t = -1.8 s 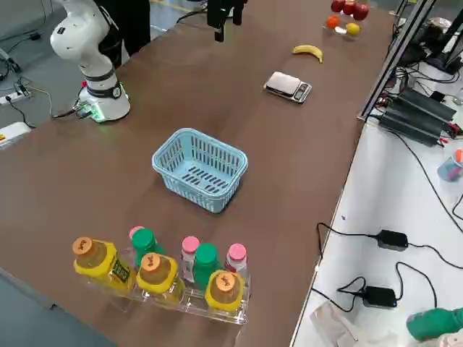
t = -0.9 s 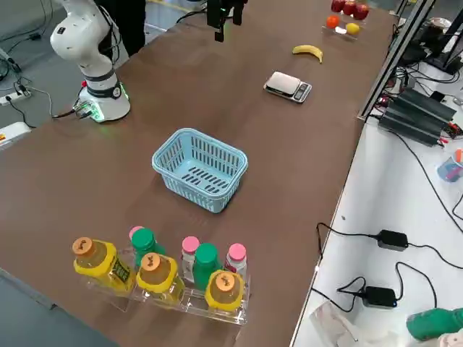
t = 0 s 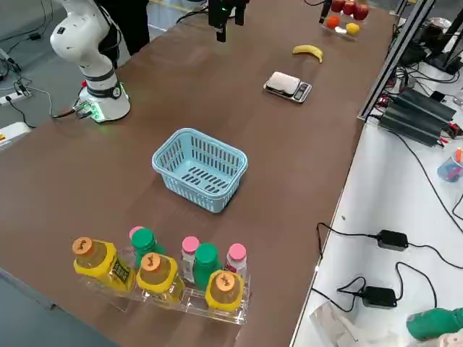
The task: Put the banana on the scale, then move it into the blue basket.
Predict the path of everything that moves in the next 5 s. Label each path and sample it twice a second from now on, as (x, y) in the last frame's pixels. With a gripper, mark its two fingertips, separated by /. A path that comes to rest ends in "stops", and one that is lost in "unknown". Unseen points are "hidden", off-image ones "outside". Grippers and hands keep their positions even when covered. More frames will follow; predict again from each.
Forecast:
yellow banana: (308, 52) (308, 52) (308, 52) (308, 52) (312, 48) (312, 49) (304, 59) (296, 69) (290, 76) (287, 80) (287, 80)
left gripper: (221, 41)/(239, 25) (222, 42)/(240, 25) (223, 43)/(241, 26) (224, 44)/(242, 27) (224, 45)/(242, 28) (224, 46)/(242, 29) (224, 49)/(242, 32) (224, 52)/(242, 35) (224, 53)/(242, 36) (230, 53)/(247, 37) (256, 53)/(268, 39)
right gripper: (320, 23)/(326, 17) (316, 38)/(321, 30) (312, 46)/(317, 39) (308, 53)/(312, 46) (310, 51)/(314, 44) (310, 52)/(313, 46) (301, 61)/(304, 56) (292, 71)/(295, 65) (288, 78)/(291, 71) (287, 81)/(290, 74) outside

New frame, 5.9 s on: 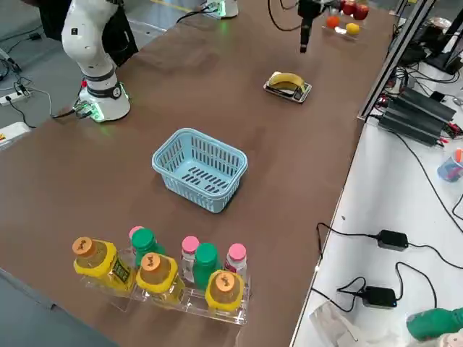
yellow banana: (287, 80) (287, 80) (287, 80) (287, 80) (285, 83) (281, 86) (261, 103) (229, 130) (204, 152) (207, 157) (209, 163)
left gripper: (302, 53)/(305, 43) (297, 65)/(300, 56) (293, 76)/(295, 68) (291, 82)/(292, 74) (287, 86)/(289, 78) (284, 90)/(286, 81) (263, 107)/(266, 97) (230, 133)/(235, 123) (204, 148)/(211, 137) (209, 116)/(218, 101) (213, 83)/(226, 65)

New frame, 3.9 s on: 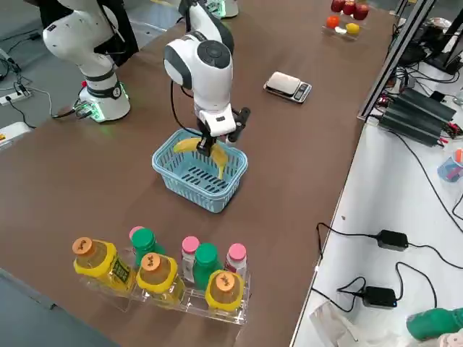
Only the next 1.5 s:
yellow banana: (204, 151) (206, 156) (209, 162) (211, 167)
left gripper: (203, 155)/(210, 144) (208, 122)/(217, 108) (212, 90)/(224, 72) (216, 57)/(231, 36)

